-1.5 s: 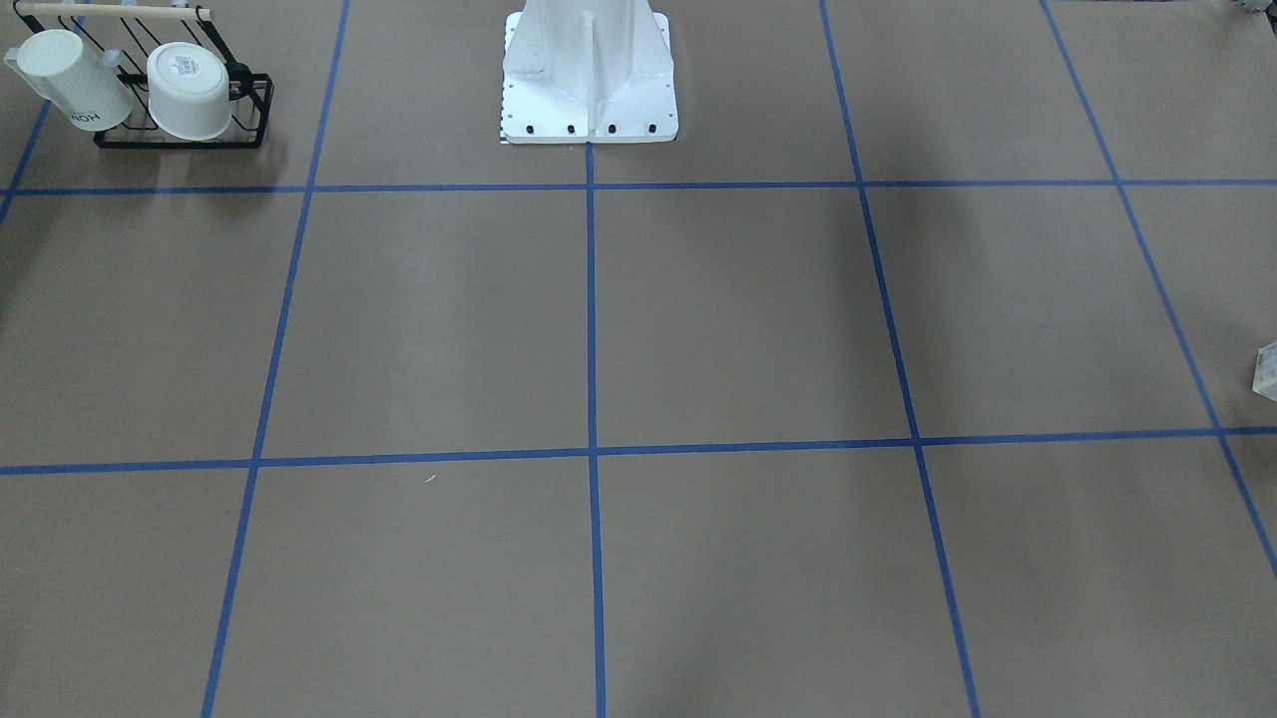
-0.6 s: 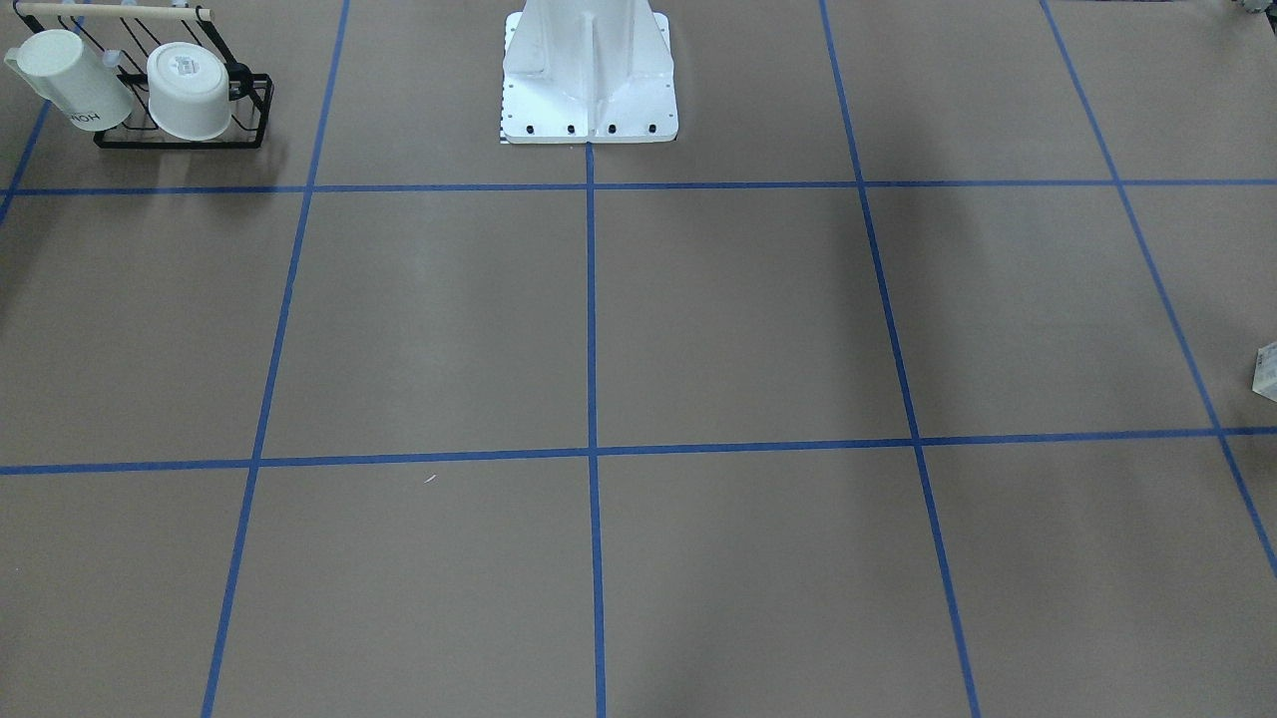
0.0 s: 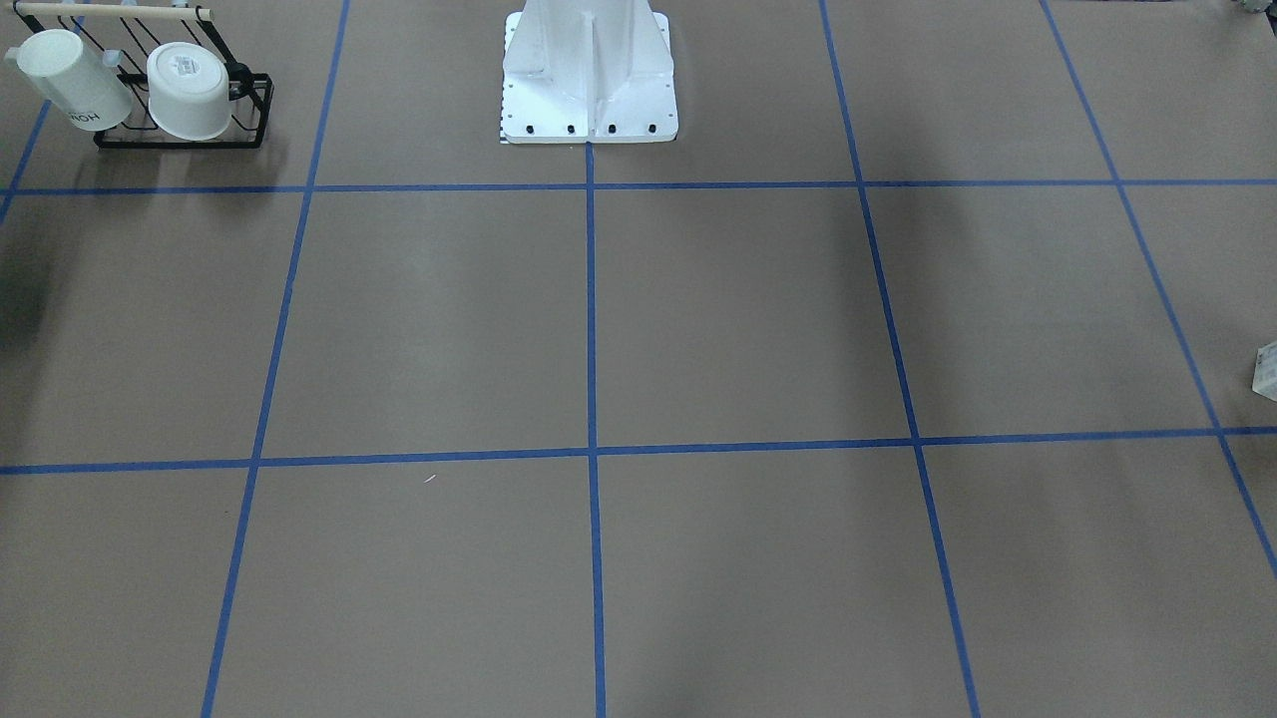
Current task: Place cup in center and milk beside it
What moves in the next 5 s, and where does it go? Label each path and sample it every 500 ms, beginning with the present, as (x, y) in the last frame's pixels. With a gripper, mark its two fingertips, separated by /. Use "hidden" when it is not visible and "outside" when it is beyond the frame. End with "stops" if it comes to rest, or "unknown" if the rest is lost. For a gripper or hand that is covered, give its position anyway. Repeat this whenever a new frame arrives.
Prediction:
white mug: hidden hidden hidden (467, 427) (504, 428) (542, 429) (553, 429) stops
left gripper: outside outside outside (455, 413)/(455, 393) (498, 411)/(499, 392) (544, 409)/(546, 391) (561, 409)/(565, 390) (556, 409)/(562, 389) (395, 415)/(402, 383) (332, 418)/(338, 386) (328, 415)/(334, 383)

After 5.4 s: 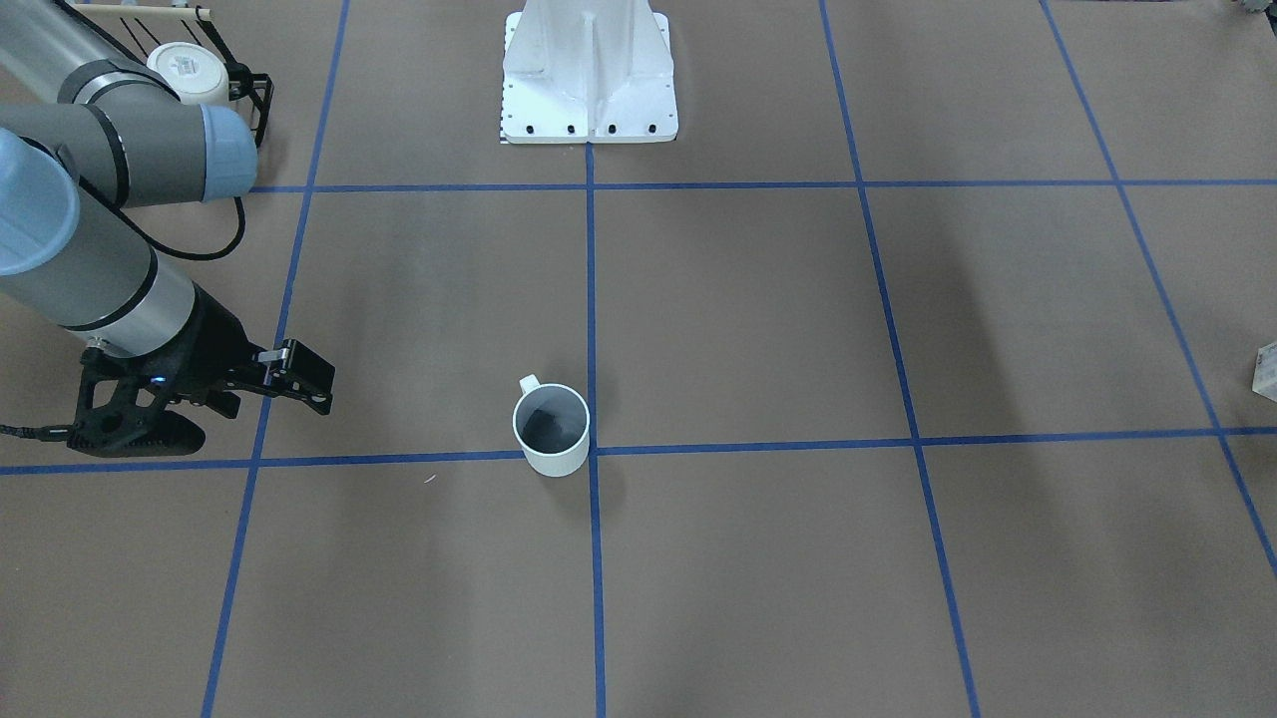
blue and white milk carton: (1271, 371) (1271, 371) (1271, 371) (1271, 371) (1271, 371) (1271, 371) (1271, 371) (1271, 371) (1273, 377) (1268, 388) (1247, 397)
left gripper: (325, 413)/(331, 381) (330, 412)/(336, 380) (334, 411)/(340, 378) (338, 410)/(344, 377) (342, 407)/(350, 375) (346, 407)/(354, 374) stops

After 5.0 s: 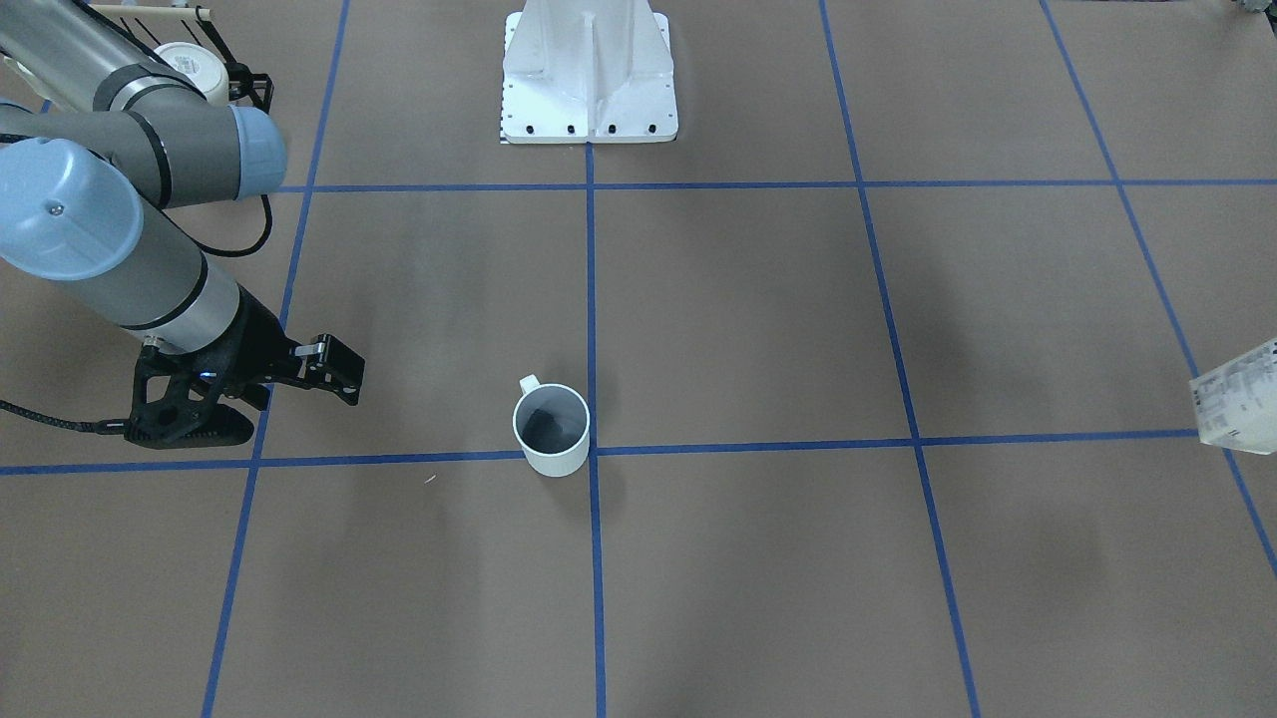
blue and white milk carton: (1249, 397) (1032, 403) (814, 410) (691, 412) (659, 410) (629, 409) stops
left gripper: (355, 405)/(363, 373) (289, 416)/(295, 384) (222, 427)/(227, 395) (181, 432)/(184, 401) (163, 432)/(166, 401) (145, 431)/(147, 401) (106, 433)/(109, 403) (66, 435)/(70, 405) (36, 437)/(40, 407) outside outside
right gripper: outside outside (694, 391)/(690, 363) (678, 391)/(674, 363) (645, 392)/(641, 364) (613, 393)/(609, 365) (726, 373)/(724, 343) (839, 354)/(838, 322) (926, 339)/(926, 305) outside outside

